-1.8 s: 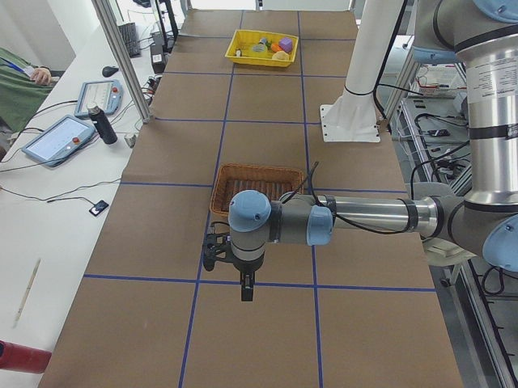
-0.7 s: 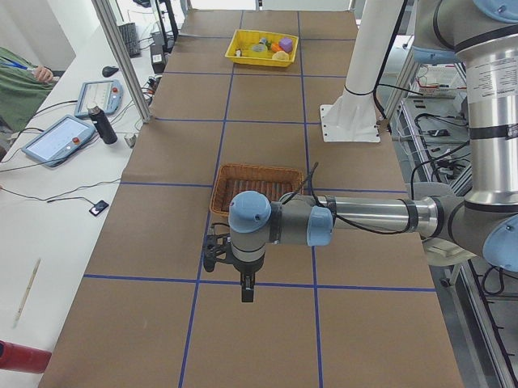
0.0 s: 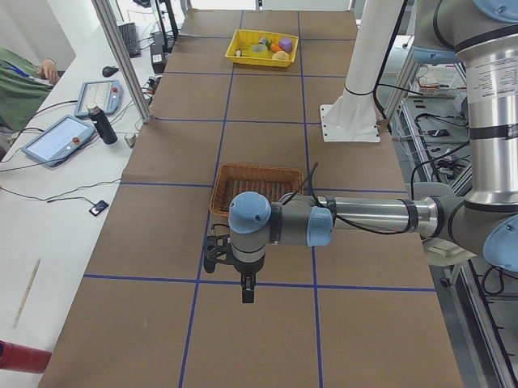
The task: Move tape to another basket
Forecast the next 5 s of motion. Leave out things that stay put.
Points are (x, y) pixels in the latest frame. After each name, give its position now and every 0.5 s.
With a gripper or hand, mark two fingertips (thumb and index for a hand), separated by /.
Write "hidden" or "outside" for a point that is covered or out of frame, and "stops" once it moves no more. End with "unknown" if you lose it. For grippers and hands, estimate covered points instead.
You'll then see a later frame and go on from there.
hand on the left: (42, 73)/(47, 78) (55, 66)/(63, 74) (62, 61)/(72, 72) (56, 62)/(64, 72) (49, 62)/(56, 72) (47, 68)/(53, 76) (53, 78)/(56, 84) (51, 83)/(54, 88) (49, 87)/(53, 92) stops
hand on the right: (49, 73)/(55, 83) (88, 45)/(95, 48) (118, 24)/(125, 21) stops
robot's left gripper: (248, 298)/(248, 267) (246, 295)/(247, 265) (239, 289)/(241, 259) (234, 288)/(237, 258) stops
robot's right gripper: (262, 8)/(262, 2) (262, 7)/(261, 0) (257, 5)/outside (257, 6)/(256, 0) (255, 9)/(252, 3) (253, 23)/(248, 18) (256, 40)/(248, 35) (254, 47)/(246, 42) (256, 50)/(249, 46) (258, 52)/(251, 48) (256, 51)/(254, 50)

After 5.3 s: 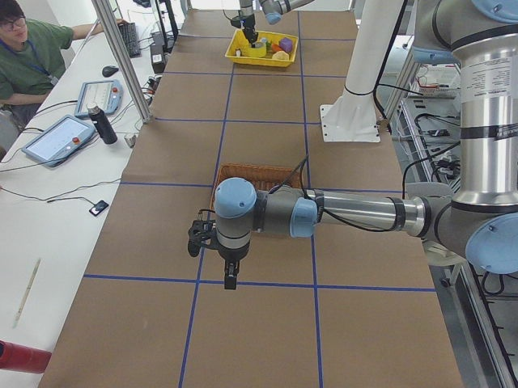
yellow tape roll: (257, 49) (250, 45) (241, 44) (231, 45) (234, 55) (242, 61) (251, 63) (261, 66) (269, 60) (274, 54) (276, 52)
robot's left gripper: (231, 285)/(234, 255) (220, 276)/(225, 247) (197, 257)/(205, 229) (189, 236)/(196, 209) (189, 205)/(193, 179) (207, 155)/(201, 130) (229, 117)/(221, 95) (242, 91)/(235, 69) (251, 75)/(242, 54) (258, 67)/(249, 46) (268, 60)/(258, 39)
robot's right gripper: (255, 50)/(253, 49) (251, 45)/(249, 44) (238, 42)/(237, 41) (231, 44)/(230, 44) (233, 59)/(232, 59) (243, 66)/(243, 68) (253, 70)/(253, 73) (260, 72)/(260, 74) (266, 67)/(266, 70) (272, 60)/(271, 63) (273, 59)/(272, 62)

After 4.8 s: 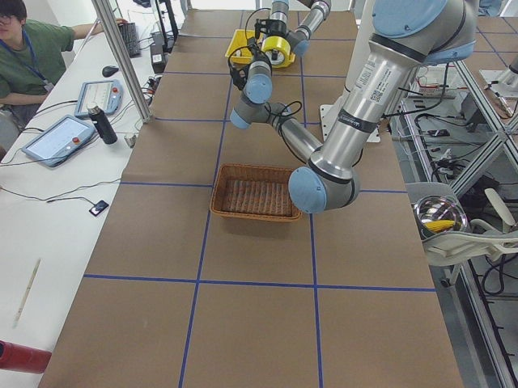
yellow tape roll: (276, 52) (277, 52) (278, 52) (279, 53) (280, 53) (280, 54) (264, 63) (249, 71) (234, 84) (230, 127) (234, 169)
robot's left gripper: (265, 63)/(255, 42) (273, 57)/(262, 37) (276, 55)/(265, 36) (277, 53)/(268, 36) (276, 50)/(270, 40) (274, 47)/(272, 42) (275, 47)/(272, 42) (266, 50)/(264, 45) (235, 70)/(233, 65) (224, 115)/(224, 110) (232, 163)/(232, 157)
robot's right gripper: (272, 58)/(272, 62) (273, 59)/(273, 63) (274, 60)/(274, 64) (274, 60)/(274, 64) (274, 59)/(274, 63) (275, 55)/(274, 64) (274, 50)/(274, 66) (256, 43)/(255, 54) (229, 30)/(230, 34) (221, 23)/(221, 21) (231, 21)/(228, 14)

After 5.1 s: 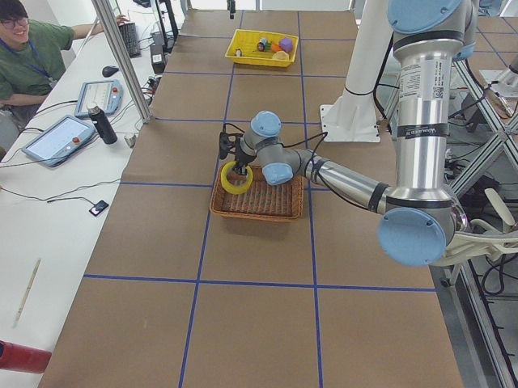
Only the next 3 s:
yellow tape roll: (236, 178) (246, 187) (253, 194) stops
robot's left gripper: (235, 170)/(235, 165) (247, 183)/(247, 178) (254, 186)/(253, 174) (247, 188)/(249, 170) (229, 211)/(236, 191) (220, 264)/(226, 236) (232, 290)/(236, 260)
robot's right gripper: (233, 20)/(231, 13) (242, 20)/(239, 12) (245, 21)/(242, 13) (248, 21)/(245, 13) (249, 17)/(247, 9) (252, 11)/(252, 4) (260, 9)/(260, 2)

